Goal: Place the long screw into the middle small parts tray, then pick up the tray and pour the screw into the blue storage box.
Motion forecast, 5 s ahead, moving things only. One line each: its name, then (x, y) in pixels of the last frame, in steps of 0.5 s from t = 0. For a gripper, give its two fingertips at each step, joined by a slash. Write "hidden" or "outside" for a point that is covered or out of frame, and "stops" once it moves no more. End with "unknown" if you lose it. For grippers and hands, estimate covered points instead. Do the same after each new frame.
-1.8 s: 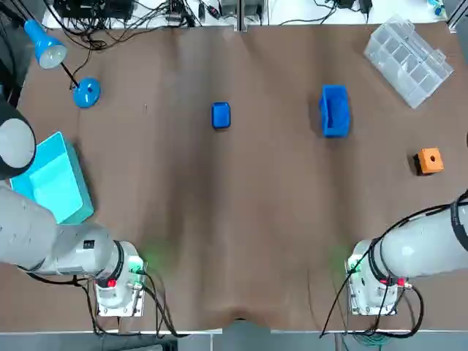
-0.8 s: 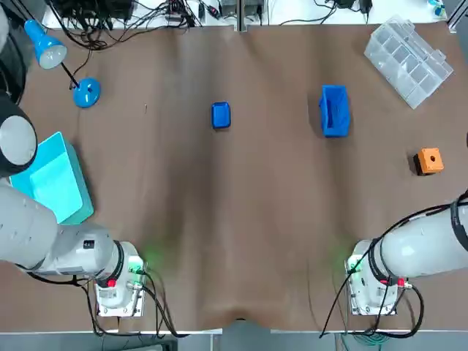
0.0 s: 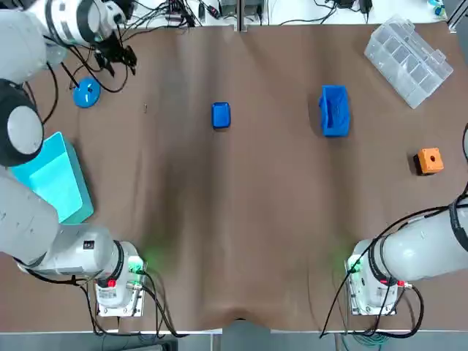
long screw: (146, 109) (146, 109) (146, 109) (146, 109) (146, 109) (146, 109) (146, 109) (146, 109) (146, 108) (150, 103) (173, 98)
left gripper: (113, 76)/(135, 74) (127, 93)/(146, 91) (132, 100)/(150, 97) (135, 106)/(151, 104) (139, 110)/(152, 108) (141, 111)/(153, 109) (141, 109)/(152, 107) (143, 111)/(151, 110) (145, 109)/(148, 109) (149, 103)/(152, 103) (172, 98)/(175, 97)

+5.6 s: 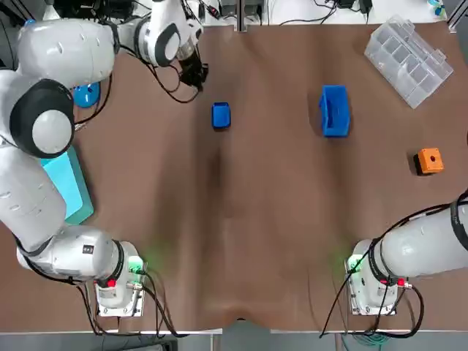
long screw: (201, 91) (211, 102) (218, 109) (220, 111) (223, 112) stops
left gripper: (200, 91)/(203, 91) (210, 102)/(213, 101) (216, 109)/(219, 108) (217, 109)/(222, 108) (207, 97)/(222, 94) (169, 64)/(191, 60) (123, 31)/(147, 28) outside outside outside outside
right gripper: outside outside outside (401, 9)/(430, 7) (380, 18)/(407, 16) (333, 40)/(353, 41) (282, 63)/(301, 65) (248, 93)/(264, 95) (228, 111)/(241, 113) (223, 115)/(234, 117) (224, 116)/(232, 118)

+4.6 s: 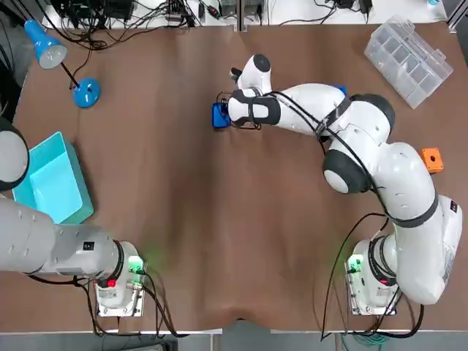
long screw: (226, 113) (226, 113) (226, 113) (225, 113) (223, 111) (225, 104) (232, 79) (261, 66) (301, 68) (332, 77) (341, 85)
small blue parts tray: (221, 115) (221, 115) (221, 115) (220, 114) (219, 113) (222, 104) (228, 80) (259, 66) (299, 66) (331, 75) (340, 84)
right gripper: (223, 116)/(233, 118) (224, 116)/(232, 118) (226, 116)/(230, 117) (226, 116)/(229, 116) (225, 114)/(228, 115) (228, 106)/(231, 107) (235, 83)/(238, 84) (266, 67)/(268, 68) (308, 66)/(310, 68) (339, 73)/(342, 75) (349, 80)/(351, 82)

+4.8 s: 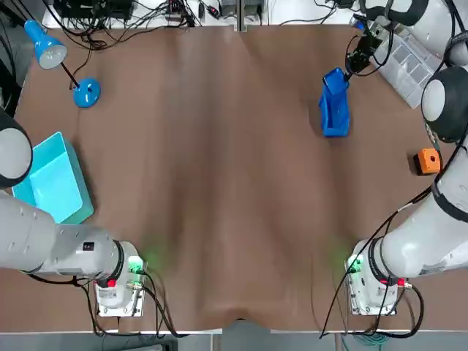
long screw: (337, 83) (346, 89) (349, 96) (342, 106) (336, 112) (332, 113) stops
small blue parts tray: (336, 81) (347, 87) (352, 92) (352, 92) (352, 89) (351, 86) (351, 85) (350, 86) (350, 88) (348, 89) (349, 84)
right gripper: (344, 78)/(347, 80) (355, 83)/(358, 84) (359, 85)/(362, 87) (359, 83)/(362, 85) (358, 79)/(361, 81) (357, 76)/(360, 77) (356, 74)/(359, 75) (354, 75)/(357, 77) (353, 77)/(356, 78) (350, 78)/(353, 80) (351, 74)/(354, 75)

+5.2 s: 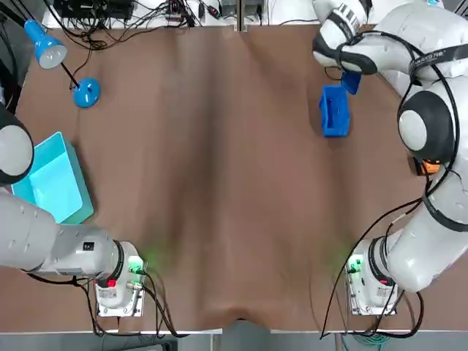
small blue parts tray: (351, 80) (320, 73) (281, 73) (245, 78) (223, 101) (214, 117) (213, 115) (216, 113) stops
right gripper: (353, 70)/(356, 72) (325, 63)/(328, 64) (288, 68)/(291, 69) (253, 77)/(256, 78) (230, 100)/(233, 102) (220, 116)/(223, 117) (219, 115)/(222, 116) (223, 114)/(226, 116) (223, 112)/(231, 114) (235, 99)/(249, 102) (288, 59)/(306, 55)

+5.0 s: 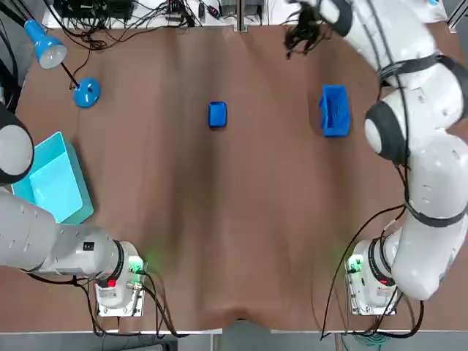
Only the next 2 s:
right gripper: (288, 59)/(306, 55) (341, 33)/(362, 23) (371, 23)/(396, 12) (395, 8)/(424, 4) (401, 10)/(430, 7)

